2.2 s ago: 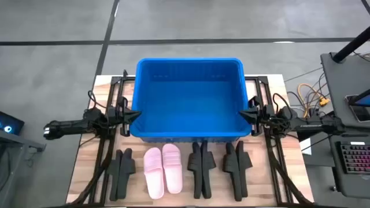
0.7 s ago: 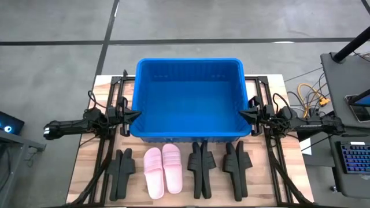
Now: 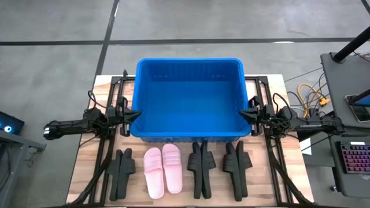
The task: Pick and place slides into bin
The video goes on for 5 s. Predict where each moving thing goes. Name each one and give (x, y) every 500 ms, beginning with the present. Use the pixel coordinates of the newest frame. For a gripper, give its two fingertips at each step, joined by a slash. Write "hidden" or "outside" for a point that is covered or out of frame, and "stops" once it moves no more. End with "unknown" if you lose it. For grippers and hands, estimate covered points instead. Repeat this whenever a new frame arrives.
robot's left gripper: (141, 113)/(141, 113) (141, 113)/(141, 113) (133, 109)/(133, 109) (114, 91)/(114, 92) (120, 86)/(117, 92) (129, 88)/(125, 93) (132, 89)/(129, 94) stops
robot's right gripper: (238, 112)/(238, 112) (240, 109)/(240, 109) (259, 88)/(259, 88) (250, 89)/(248, 85) (250, 122)/(248, 118) (259, 157)/(258, 151) (255, 174)/(256, 167) (254, 171)/(257, 166) (251, 173)/(255, 165) (250, 167)/(255, 161) (251, 165)/(252, 164)

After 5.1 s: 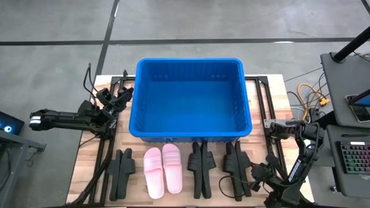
black slide sandal: (243, 166) (249, 168) (255, 170) (252, 150) (240, 102) (224, 86) (217, 89) (219, 93) (221, 94) stops
robot's left gripper: (133, 89)/(129, 94) (133, 89)/(129, 94) (135, 90)/(131, 95) (135, 90)/(132, 95) (131, 89)/(128, 94) (117, 85)/(112, 91) (111, 84)/(105, 90) stops
robot's right gripper: (251, 165)/(251, 164) (257, 163)/(257, 163) (262, 162)/(262, 162) (255, 145)/(255, 145) (248, 91)/(249, 91) (229, 76)/(229, 76) (216, 81)/(216, 81) (227, 82)/(227, 82) (227, 86)/(227, 86) (228, 91)/(228, 91) (228, 92)/(229, 91)

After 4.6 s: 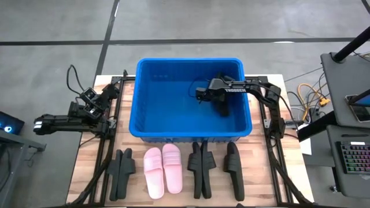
robot's left gripper: (112, 85)/(107, 91) (112, 85)/(106, 91) (112, 85)/(106, 91) (112, 86)/(106, 91) (111, 86)/(106, 92) (112, 86)/(106, 92) (116, 87)/(111, 93) (116, 85)/(112, 90) (118, 86)/(113, 90) (119, 88)/(114, 93) (119, 88)/(114, 93)
robot's right gripper: (227, 92)/(228, 92) (228, 93)/(229, 91) (217, 97)/(223, 91) (218, 77)/(220, 76) (214, 84)/(214, 84) (210, 79)/(210, 79) (207, 99)/(207, 99) (213, 135)/(213, 133) (217, 172)/(216, 161) (227, 179)/(226, 169) (227, 177)/(225, 168)

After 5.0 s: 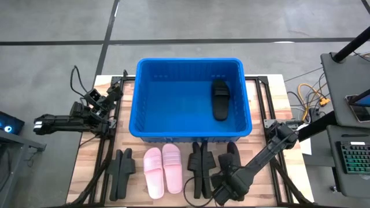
black slide sandal: (234, 170) (234, 171) (235, 176) (235, 179) (228, 162) (216, 119) (217, 97) (220, 89) (221, 94) stops
robot's right gripper: (227, 177)/(225, 168) (227, 172)/(224, 164) (230, 166)/(230, 166) (239, 172)/(239, 172) (227, 147)/(227, 147) (221, 99)/(221, 99) (220, 80)/(220, 79) (221, 77)/(221, 77) (221, 83)/(221, 83) (220, 82)/(220, 82) (225, 83)/(224, 81)

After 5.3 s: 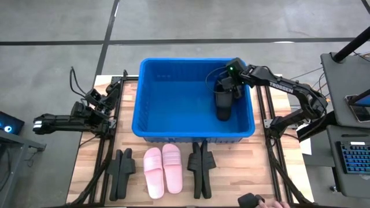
robot's right gripper: (227, 83)/(226, 78) (233, 85)/(232, 80) (231, 73)/(232, 67) (226, 74)/(228, 70) (230, 123)/(232, 118) (219, 164)/(222, 157) (214, 174)/(219, 164) (213, 170)/(217, 163) (213, 167)/(217, 161) (214, 166)/(215, 164) (218, 167)/(218, 167)

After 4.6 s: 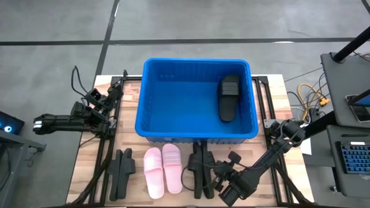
black slide sandal: (208, 168) (213, 172) (223, 174) (213, 160) (203, 127) (194, 93) (193, 87) (202, 90) (213, 95) (210, 97) (207, 100)
robot's right gripper: (215, 166)/(215, 165) (221, 166)/(221, 166) (229, 168)/(230, 167) (220, 148)/(220, 148) (206, 101)/(206, 101) (198, 82)/(198, 82) (197, 76)/(197, 76) (205, 80)/(205, 80) (213, 86)/(213, 85) (211, 89)/(211, 88) (208, 92)/(211, 87)

